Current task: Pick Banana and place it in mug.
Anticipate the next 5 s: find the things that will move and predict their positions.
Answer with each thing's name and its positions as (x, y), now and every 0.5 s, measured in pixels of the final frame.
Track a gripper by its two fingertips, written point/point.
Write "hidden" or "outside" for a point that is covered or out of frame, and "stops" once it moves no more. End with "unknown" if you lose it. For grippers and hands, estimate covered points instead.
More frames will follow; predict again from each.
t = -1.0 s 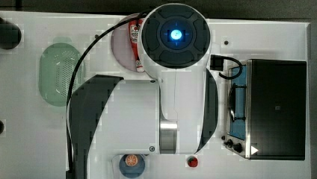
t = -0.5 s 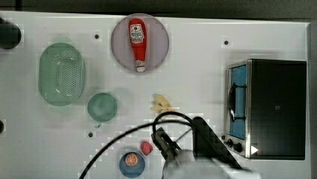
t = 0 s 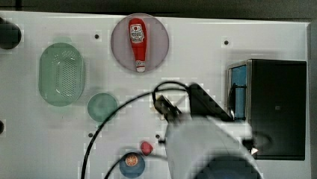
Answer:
yellow peeled toy banana: (163, 105) hidden hidden (163, 105) (163, 105) (163, 106) (159, 106) (110, 112) (84, 116) hidden hidden
gripper: (192, 132)/(167, 106) (175, 125)/(154, 112) (178, 115)/(157, 110) (180, 118)/(161, 116) (169, 111)/(158, 110) (172, 109)/(162, 109) (174, 108)/(161, 107) (116, 120)/(103, 118) (88, 134)/(77, 131) (104, 123)/(96, 119) (107, 119)/(92, 110)

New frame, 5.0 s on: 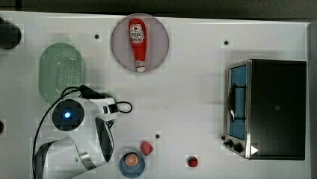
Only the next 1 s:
gripper: (107, 119)/(91, 110) (111, 119)/(92, 106) (144, 105)/(120, 80)

